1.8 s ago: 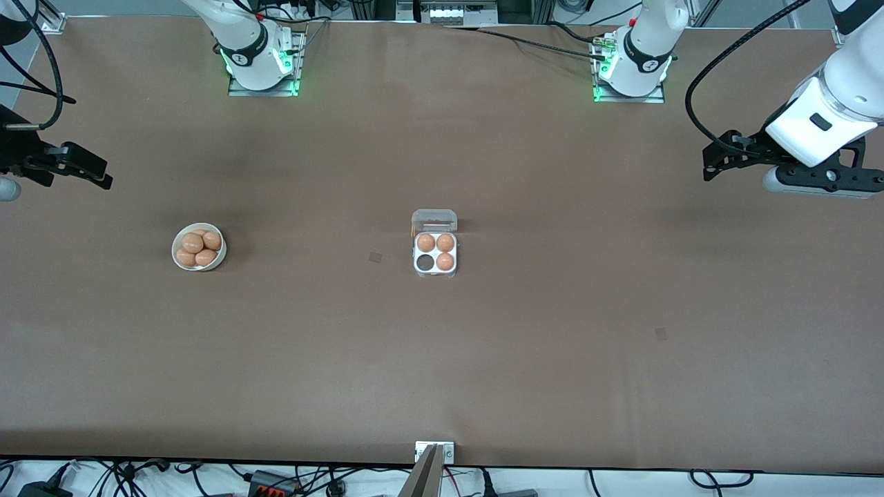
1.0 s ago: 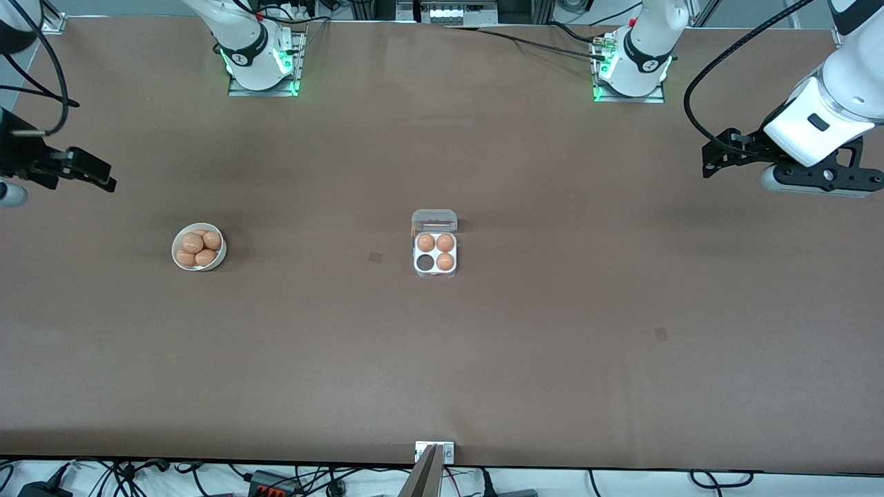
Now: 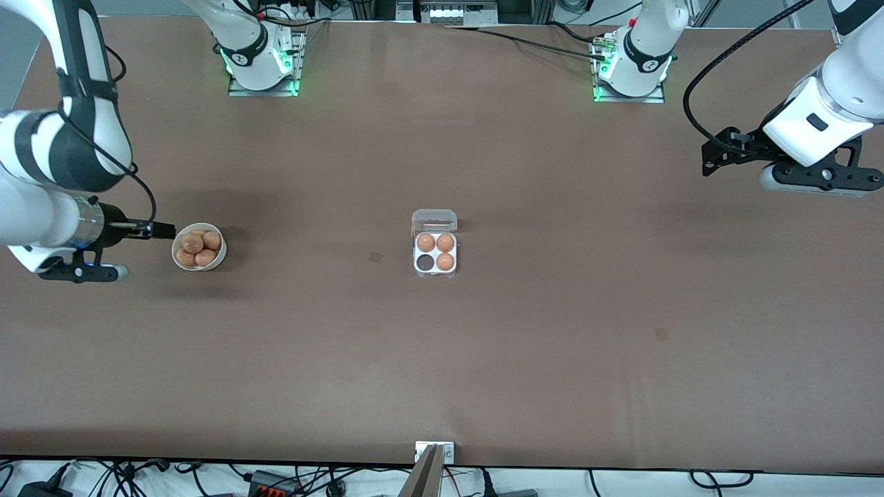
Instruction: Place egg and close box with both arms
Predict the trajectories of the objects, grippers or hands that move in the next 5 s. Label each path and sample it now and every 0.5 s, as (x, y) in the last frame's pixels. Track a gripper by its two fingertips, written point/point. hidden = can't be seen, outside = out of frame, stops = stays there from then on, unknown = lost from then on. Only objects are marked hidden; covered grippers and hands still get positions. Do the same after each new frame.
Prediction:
robot's right gripper: (128, 232)/(171, 234) (143, 234)/(184, 237) (153, 235)/(192, 238) (158, 239)/(196, 241) (160, 244)/(198, 237) (165, 245)/(200, 232) (172, 245)/(203, 233) (177, 244)/(203, 234) (180, 246)/(204, 236) (184, 244)/(201, 238) (173, 255)/(191, 248)

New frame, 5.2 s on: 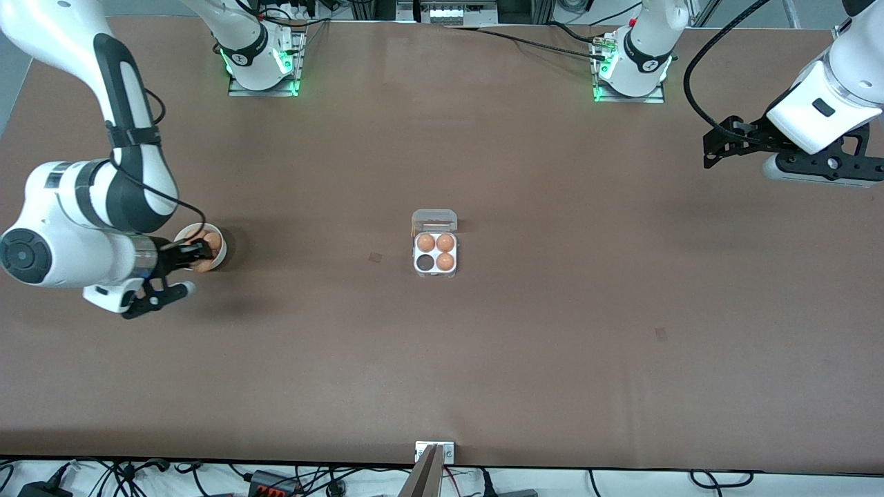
brown egg: (200, 260) (298, 280) (363, 282) (407, 277) (424, 273) (426, 267) stops
robot's left gripper: (707, 163)/(765, 169) (706, 163)/(764, 169) (706, 163)/(764, 169) (707, 163)/(764, 168) (707, 163)/(765, 168) (708, 163)/(765, 168) (710, 163)/(768, 168) (710, 163)/(768, 168) (710, 163)/(768, 168) (708, 157)/(765, 163) (696, 137)/(751, 143)
robot's right gripper: (193, 263)/(211, 255) (287, 280)/(307, 274) (355, 280)/(374, 278) (402, 279)/(421, 279) (416, 271)/(434, 270) (417, 265)/(435, 265) (415, 263)/(433, 263) (408, 262)/(437, 262) (370, 267)/(410, 268) (300, 252)/(347, 257) (173, 250)/(223, 256)

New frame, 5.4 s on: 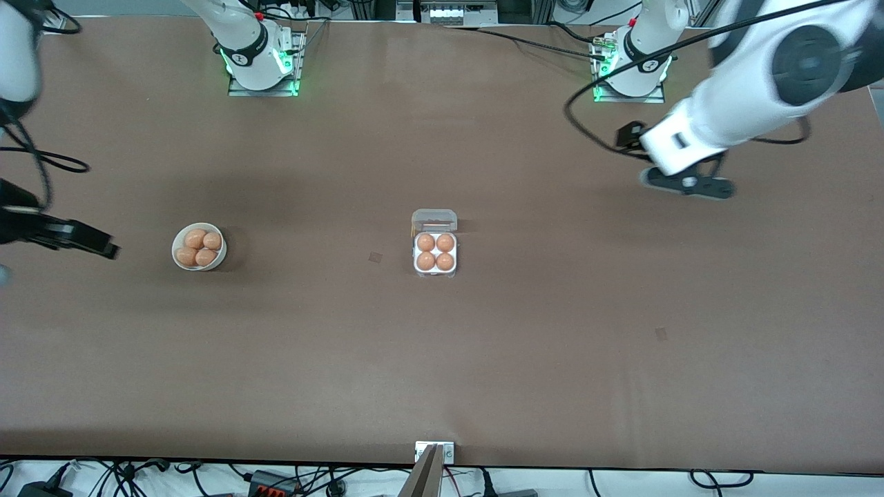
robot's left gripper: (626, 149)/(675, 158) (528, 180)/(571, 186) (483, 202)/(523, 208) (461, 200)/(499, 206) (462, 203)/(484, 206) (464, 203)/(464, 203) (441, 214)/(441, 214) (435, 234)/(436, 234) (480, 228)/(480, 228) (583, 220)/(597, 226) (676, 208)/(729, 220)
robot's right gripper: (63, 245)/(114, 253) (43, 210)/(97, 217) (60, 178)/(113, 182) (63, 183)/(116, 187) (61, 184)/(114, 188) (65, 186)/(118, 188) (64, 187)/(118, 187) (60, 186)/(114, 187) (59, 185)/(113, 186) (59, 178)/(113, 179) (60, 176)/(114, 177)

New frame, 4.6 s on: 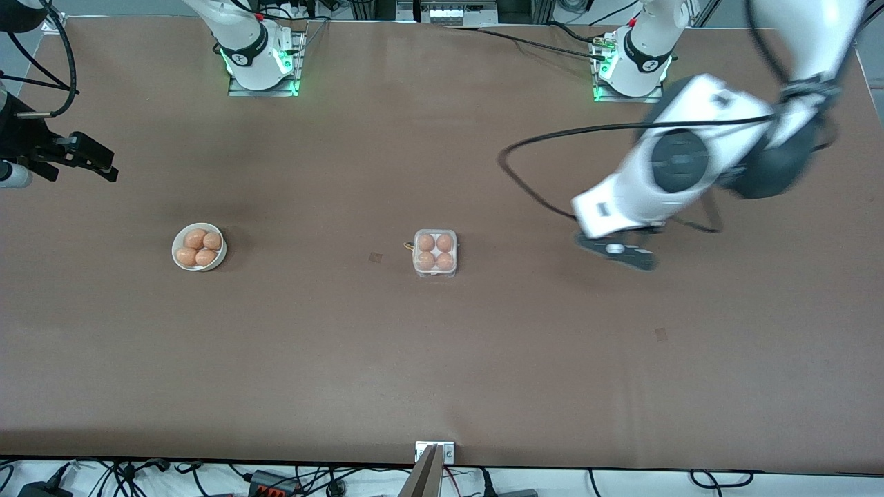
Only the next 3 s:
robot's left gripper: (597, 218)/(617, 225) (687, 204)/(743, 215) (730, 205)/(785, 209) (732, 190)/(787, 187) (724, 166)/(778, 167) (719, 162)/(774, 165) (720, 158)/(776, 160)

